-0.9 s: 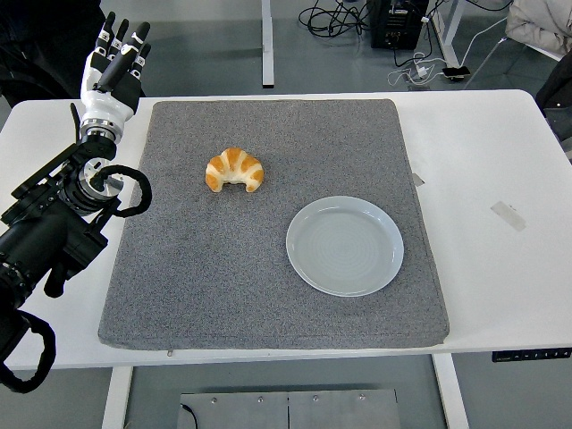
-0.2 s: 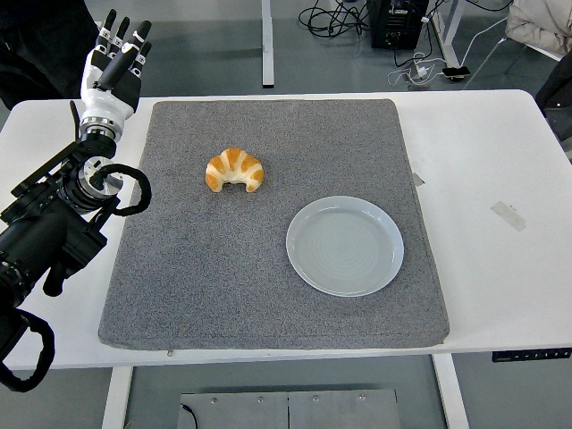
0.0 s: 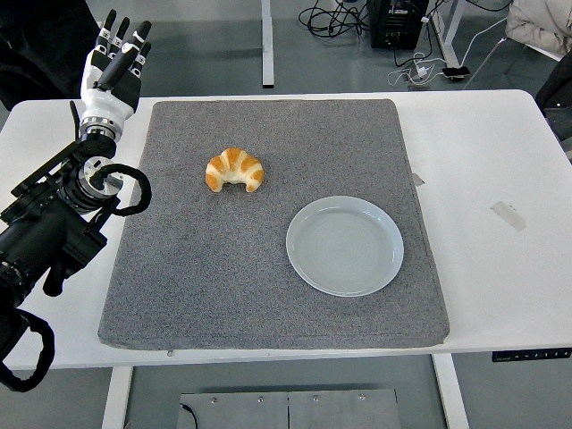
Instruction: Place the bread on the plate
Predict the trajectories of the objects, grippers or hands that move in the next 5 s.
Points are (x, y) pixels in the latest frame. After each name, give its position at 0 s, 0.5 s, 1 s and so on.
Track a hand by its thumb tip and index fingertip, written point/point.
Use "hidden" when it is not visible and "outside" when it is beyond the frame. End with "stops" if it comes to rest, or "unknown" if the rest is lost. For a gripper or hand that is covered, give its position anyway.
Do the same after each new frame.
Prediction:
white and black robot hand: (147, 22)/(113, 11) (187, 30)/(146, 2) (215, 52)/(176, 0) (240, 119)/(239, 42) (234, 173)/(253, 100) (211, 173)/(233, 107) (221, 180)/(245, 115) (223, 186)/(246, 125) (228, 187)/(249, 134) (231, 186)/(249, 154) (233, 183)/(248, 161)

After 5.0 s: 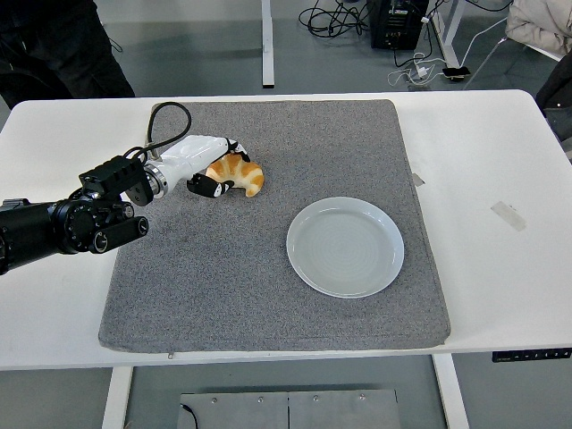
croissant: (235, 173) (245, 130) (281, 116) (336, 142) (364, 192) (356, 222) (342, 235) stops
white and black robot hand: (233, 183)/(248, 161) (242, 141)/(258, 116) (277, 126)/(297, 101) (330, 151)/(356, 130) (359, 199)/(387, 183) (351, 226)/(378, 213) (338, 238)/(363, 226) (331, 246)/(366, 223) (331, 249)/(381, 205) (323, 191)/(358, 117) (272, 89)/(252, 13)

